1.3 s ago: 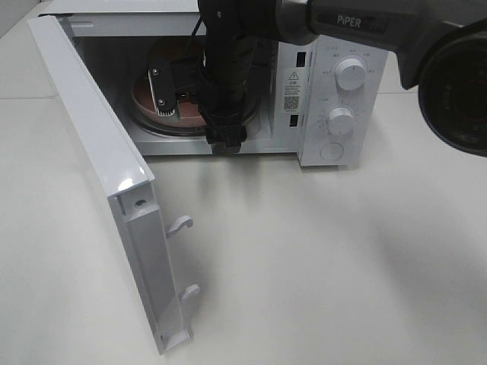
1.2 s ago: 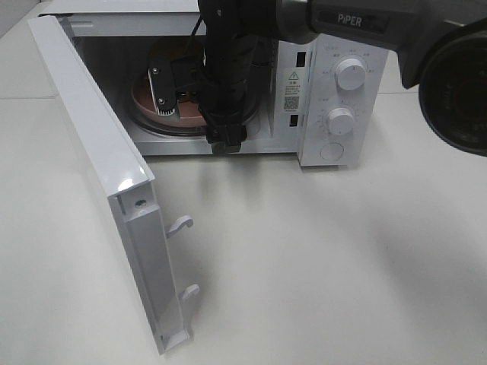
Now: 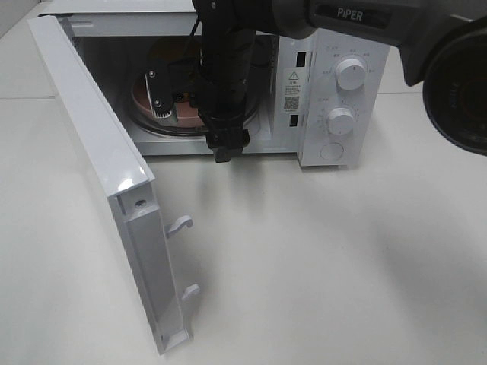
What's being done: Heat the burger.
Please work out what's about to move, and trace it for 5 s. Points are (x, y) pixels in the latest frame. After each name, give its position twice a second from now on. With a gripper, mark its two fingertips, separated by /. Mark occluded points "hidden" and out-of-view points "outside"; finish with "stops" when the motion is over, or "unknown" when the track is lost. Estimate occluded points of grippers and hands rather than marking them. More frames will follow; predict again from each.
right gripper: (218, 96)/(218, 130) (246, 112)/(246, 146) (274, 127)/(273, 162) (303, 143)/(301, 178) (372, 194)/(367, 231) (425, 180)/(418, 219) (474, 155)/(471, 195) outside outside outside outside

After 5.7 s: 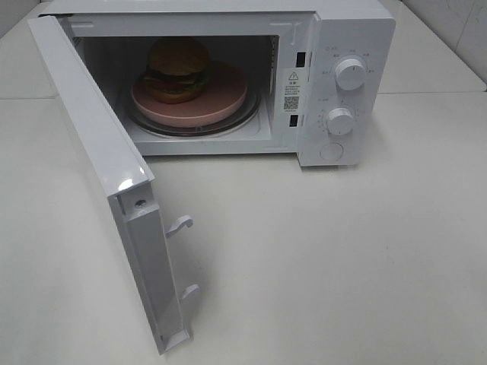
white microwave door: (106, 173) (106, 173) (106, 173) (106, 173) (106, 173) (106, 173) (106, 173) (106, 173) (106, 173) (106, 173) (120, 168)
left gripper: outside outside outside outside outside outside outside outside outside (17, 94)/(22, 101) (56, 111)/(60, 118)

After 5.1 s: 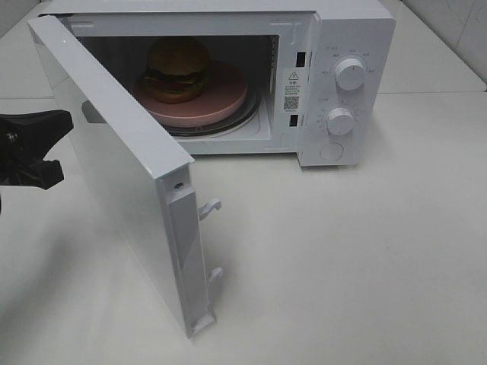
white microwave door: (124, 167) (142, 158) (162, 142) (182, 116) (183, 103) (183, 100) stops
left gripper: (65, 116)/(70, 122) (82, 121)/(87, 127) (99, 114)/(105, 120) (103, 102)/(108, 108) (134, 97)/(140, 102) (146, 81)/(151, 85) (165, 83)/(170, 87) (178, 80)/(184, 84) (203, 78)/(209, 82) (212, 57)/(219, 61) (227, 59)/(234, 63)

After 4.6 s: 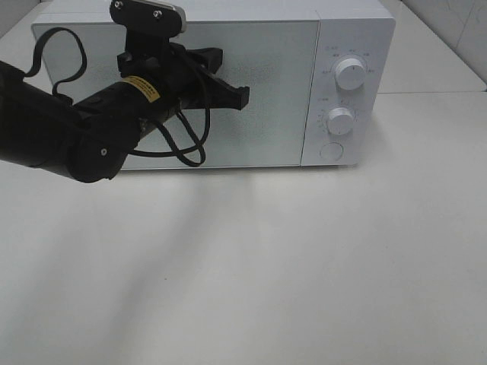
left gripper: (213, 52)/(220, 56) (230, 60)/(237, 65) (231, 91)/(238, 97) (221, 139)/(228, 146) outside outside outside outside outside outside outside

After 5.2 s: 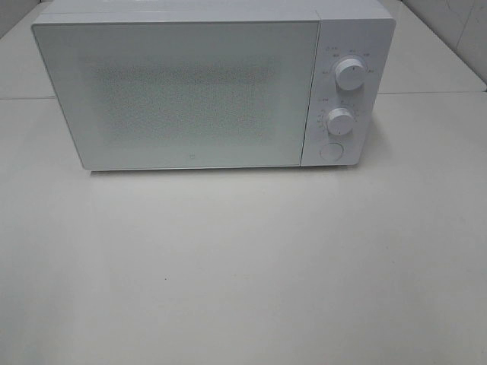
right gripper: outside outside outside outside outside outside outside (403, 116)/(472, 116) (343, 126)/(408, 125) (316, 123)/(380, 123) (307, 123)/(370, 122)

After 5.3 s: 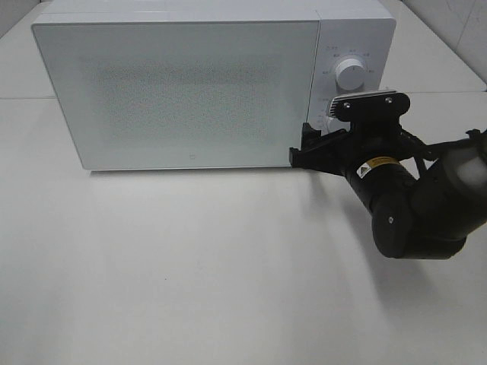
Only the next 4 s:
right gripper: (307, 129)/(369, 127) (313, 126)/(365, 125) (320, 124)/(360, 123) (325, 121)/(356, 122) (328, 118)/(352, 125) (338, 109)/(342, 134) (345, 109)/(334, 134) stops

